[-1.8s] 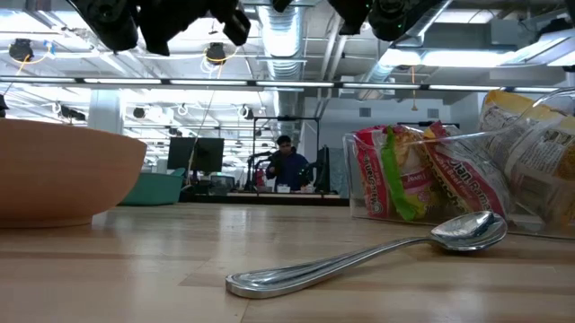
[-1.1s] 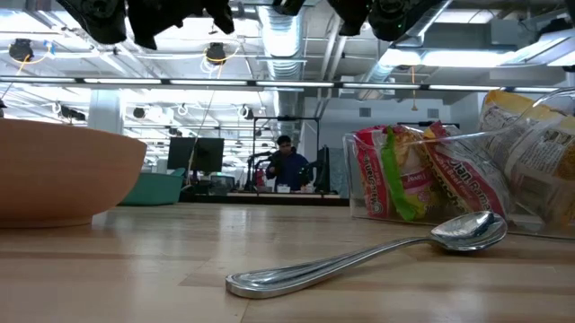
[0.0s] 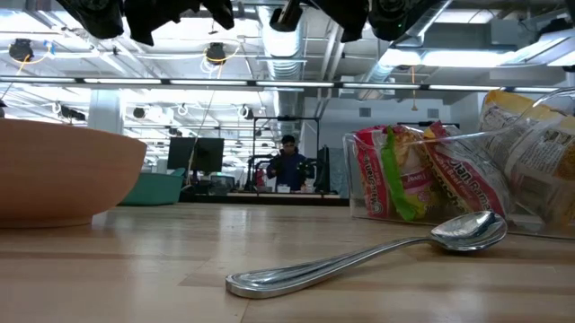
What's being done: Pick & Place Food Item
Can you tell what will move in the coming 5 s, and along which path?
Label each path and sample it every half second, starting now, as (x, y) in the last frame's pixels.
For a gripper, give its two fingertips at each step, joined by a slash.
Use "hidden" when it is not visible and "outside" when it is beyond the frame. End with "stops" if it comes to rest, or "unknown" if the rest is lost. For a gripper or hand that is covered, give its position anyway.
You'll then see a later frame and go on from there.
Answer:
metal spoon: hidden hidden hidden hidden hidden hidden hidden hidden (284, 19) (264, 63) (225, 104)
robot's left gripper: outside outside outside outside outside outside outside outside outside (241, 39)/(241, 39) (209, 83)/(209, 83)
robot's right gripper: outside outside outside outside outside outside outside outside (272, 44)/(272, 44) (284, 72)/(284, 72) (283, 72)/(283, 72)

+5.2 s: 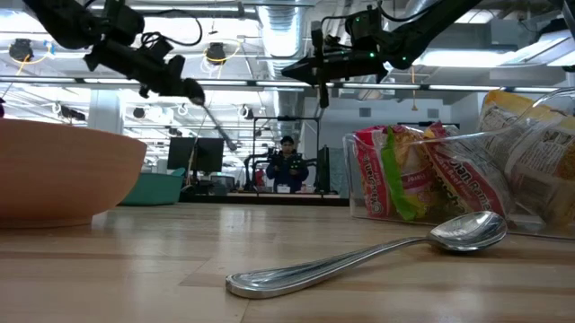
metal spoon: (209, 115) (193, 107) (178, 109) (164, 126) (151, 142) (149, 152) (149, 153) (150, 154) (149, 157) (149, 159) (155, 165)
robot's left gripper: (195, 93)/(196, 93) (180, 86)/(180, 86) (169, 73)/(170, 73) (161, 102)/(161, 102) (159, 119)/(159, 119) (158, 132)/(159, 132) (162, 132)/(162, 132) (167, 131)/(167, 131) (165, 139)/(165, 139) stops

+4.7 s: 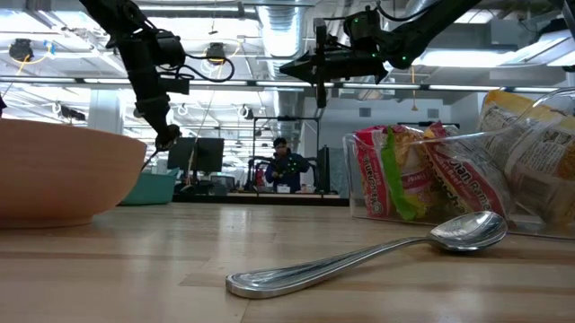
metal spoon: (149, 159) (158, 169) (164, 176) stops
robot's left gripper: (167, 138)/(167, 138) (165, 138)/(165, 139) (167, 138)/(168, 138) (223, 95)/(223, 95) (243, 68)/(243, 68) (193, 2)/(193, 2) outside (12, 56)/(12, 56) outside outside outside
robot's right gripper: (281, 69)/(281, 69) (280, 68)/(280, 68) (280, 68)/(280, 68) (280, 68)/(280, 68) (281, 69)/(281, 69) (280, 68)/(280, 69) (281, 69)/(281, 69) (281, 76)/(281, 76) (281, 77)/(281, 77) (281, 79)/(281, 79) (282, 81)/(282, 81)

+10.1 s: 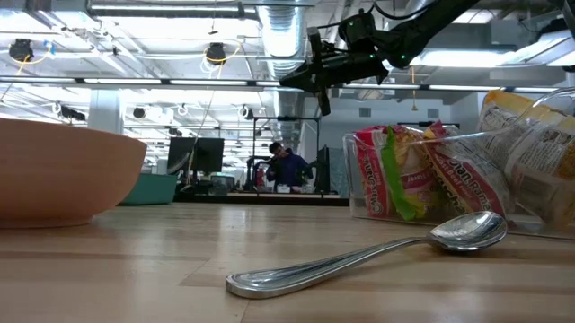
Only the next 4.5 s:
orange food packet: hidden hidden hidden hidden hidden hidden hidden hidden (22, 2) (124, 6)

